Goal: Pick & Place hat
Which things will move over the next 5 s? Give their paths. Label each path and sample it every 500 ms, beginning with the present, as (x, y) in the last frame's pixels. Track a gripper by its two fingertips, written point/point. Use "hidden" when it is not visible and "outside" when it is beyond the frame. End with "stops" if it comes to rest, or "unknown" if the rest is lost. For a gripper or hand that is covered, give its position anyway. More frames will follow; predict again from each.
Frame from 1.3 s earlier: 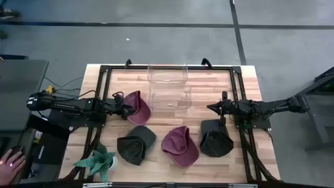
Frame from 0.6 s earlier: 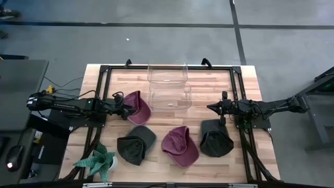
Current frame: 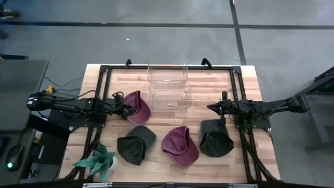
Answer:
robot's left gripper: (133, 107)/(136, 111) (133, 107)/(136, 111) (134, 106)/(137, 110) (129, 98)/(132, 103) (117, 101)/(124, 102) (118, 109)/(124, 114) (117, 108)/(122, 114) (117, 109)/(122, 115) (120, 107)/(125, 114) (123, 108)/(125, 116) (129, 110)/(130, 118)

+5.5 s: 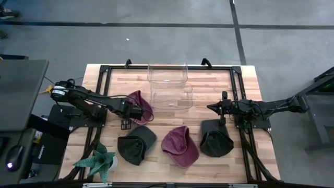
maroon cap: (136, 108) (134, 106) (132, 106) (132, 105) (137, 99) (144, 90) (145, 88) (146, 88) (146, 86) (151, 77) (160, 71)
robot's left gripper: (127, 111)/(128, 119) (129, 112)/(130, 117) (128, 114)/(128, 114) (127, 112)/(127, 112) (134, 107)/(134, 107) (141, 99)/(141, 99) (143, 98)/(143, 98) (143, 97)/(143, 97) (146, 98)/(146, 98) (147, 88)/(147, 88) (153, 80)/(153, 80)

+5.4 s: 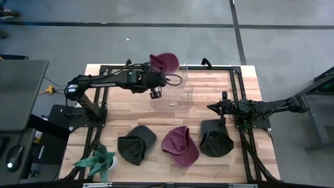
maroon cap: (163, 67) (168, 64) (168, 63) (168, 66) (167, 68) (167, 70) (167, 72) (167, 74) stops
robot's left gripper: (158, 77)/(158, 77) (161, 73)/(161, 73) (162, 71)/(162, 71) (162, 74)/(162, 74) (161, 76)/(161, 76) (161, 77)/(161, 77) (162, 78)/(162, 80) (163, 72)/(164, 78) (167, 75)/(169, 82) (172, 84)/(175, 90) (165, 98)/(169, 104)

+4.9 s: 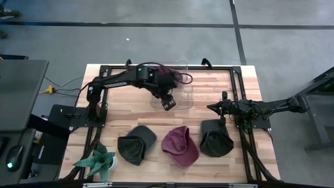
robot's left gripper: (167, 95)/(171, 101) (159, 112)/(163, 119) (151, 127)/(154, 135) (149, 140)/(151, 148) (156, 148)/(154, 156) (159, 147)/(154, 158) (158, 148)/(154, 159) (160, 145)/(156, 156) (166, 144)/(162, 154) (168, 142)/(163, 152) (170, 144)/(165, 155)

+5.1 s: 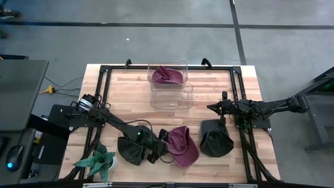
maroon cap: (180, 146) (180, 146) (180, 146) (180, 146) (181, 146) (182, 146) (181, 144) (178, 140) (176, 133) (174, 124) (173, 112)
robot's left gripper: (170, 144)/(165, 154) (171, 145)/(166, 155) (173, 146)/(168, 156) (173, 146)/(169, 155) (170, 148)/(169, 152) (169, 150)/(169, 150) (171, 145)/(171, 145) (169, 140)/(169, 140) (167, 137)/(167, 137) (164, 131)/(164, 131) (163, 120)/(163, 120)

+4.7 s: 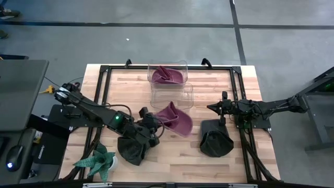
maroon cap: (174, 120) (173, 105) (172, 98) (171, 96) (170, 83) (174, 81) (178, 83) (177, 74) (170, 52) (167, 49) (168, 57)
robot's left gripper: (164, 125)/(164, 125) (163, 113)/(163, 113) (163, 104)/(163, 104) (164, 99)/(164, 99) (163, 88)/(163, 88) (164, 86)/(164, 86) (167, 87)/(167, 87) (166, 76)/(166, 76) (160, 58)/(160, 58) (160, 54)/(160, 54) (164, 60)/(164, 60)

